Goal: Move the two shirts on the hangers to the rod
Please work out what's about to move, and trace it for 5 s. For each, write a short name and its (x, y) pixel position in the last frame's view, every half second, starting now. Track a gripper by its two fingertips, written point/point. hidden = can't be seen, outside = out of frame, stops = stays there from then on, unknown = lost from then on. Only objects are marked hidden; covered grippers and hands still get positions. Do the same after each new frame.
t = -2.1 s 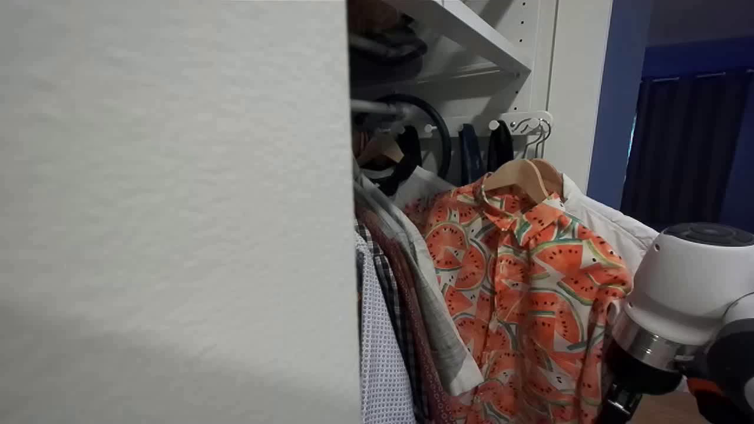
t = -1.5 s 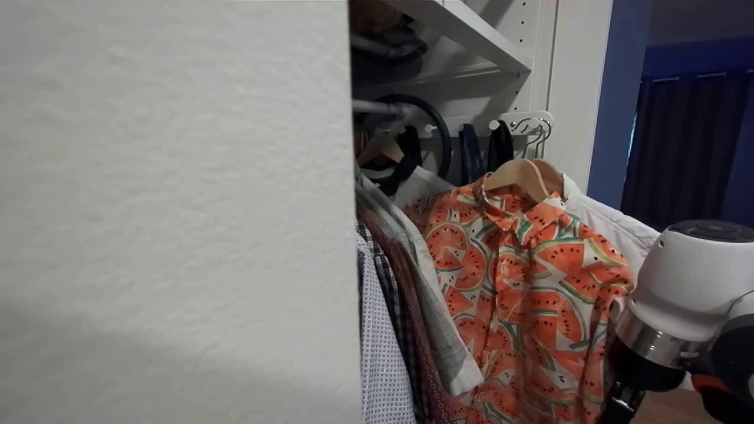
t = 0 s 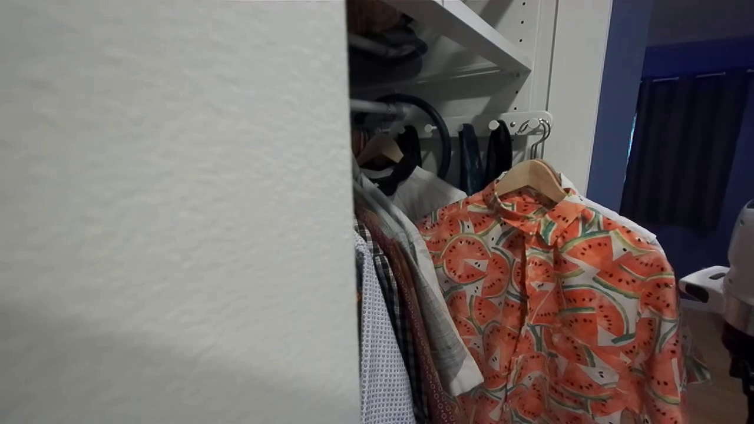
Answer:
black two-finger robot gripper: outside outside outside outside (715, 257)/(727, 264) (675, 240)/(685, 250) (636, 222)/(643, 236) (626, 222)/(632, 236) (621, 225)/(628, 233) (618, 219)/(626, 228) (625, 207)/(630, 225)

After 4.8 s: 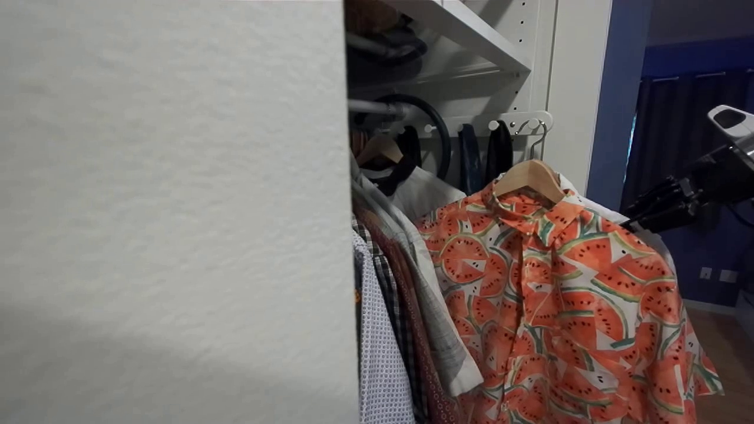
watermelon print shirt on hanger: (548, 316) (549, 316) (549, 316) (546, 316) (536, 316) (538, 316) (540, 317) (539, 317) (539, 315) (552, 312) (563, 311)
white shirt on hanger: (560, 310) (558, 310) (558, 310) (557, 310) (554, 310) (555, 310) (556, 311) (556, 311) (556, 309) (569, 307) (580, 306)
black two-finger robot gripper: (620, 213)/(626, 228) (632, 197)/(638, 220) (611, 186)/(614, 206) (588, 181)/(586, 199) (562, 188)/(556, 205) (568, 191)/(556, 214) (572, 193)/(555, 223) (565, 195)/(549, 222) (555, 202)/(546, 212) (565, 197)/(558, 207) (574, 193)/(568, 202)

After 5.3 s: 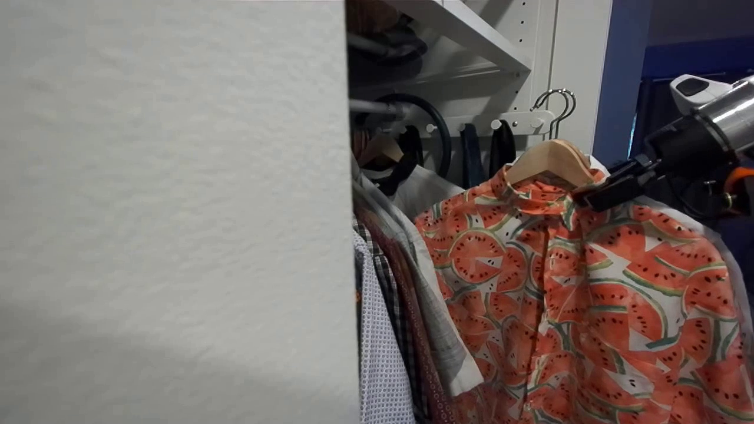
watermelon print shirt on hanger: (570, 311) (572, 314) (555, 320) (490, 306) (449, 288) (424, 280) (413, 276) (405, 288) (394, 274) (380, 263) (375, 263)
white shirt on hanger: (587, 305) (588, 308) (570, 314) (504, 301) (461, 284) (436, 276) (425, 272) (415, 284) (404, 271) (391, 260) (386, 259)
black two-finger robot gripper: (580, 190)/(574, 199) (580, 193)/(572, 202) (559, 199)/(551, 210) (491, 193)/(482, 201) (450, 178)/(440, 185) (420, 171)/(410, 176) (406, 167)/(397, 172) (397, 182)/(387, 187) (386, 169)/(376, 173) (369, 155)/(359, 159) (360, 155)/(351, 159)

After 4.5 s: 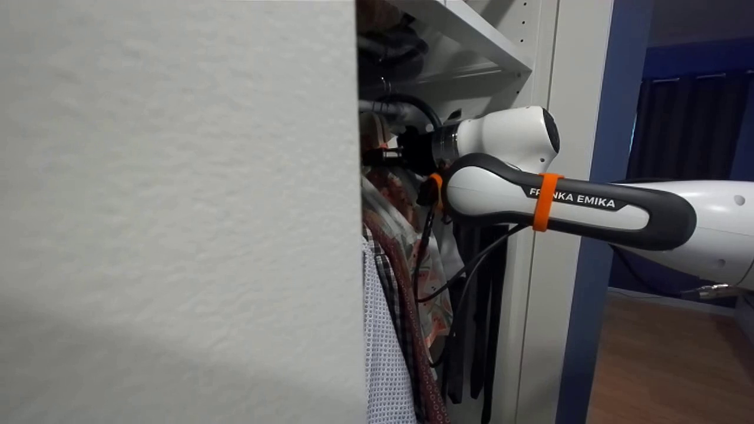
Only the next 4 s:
watermelon print shirt on hanger: (379, 263) (375, 263) (375, 264) (376, 266) (386, 267) (397, 272) stops
white shirt on hanger: (390, 259) (386, 259) (386, 260) (387, 261) (396, 262) (405, 267) stops
black two-finger robot gripper: (368, 154)/(358, 158) (360, 155)/(350, 159) (358, 160)/(349, 164) (358, 164)/(347, 167) (366, 140)/(345, 144) (378, 113)/(358, 118) (405, 109)/(390, 116) (454, 120)/(444, 129) (504, 130)/(498, 143)

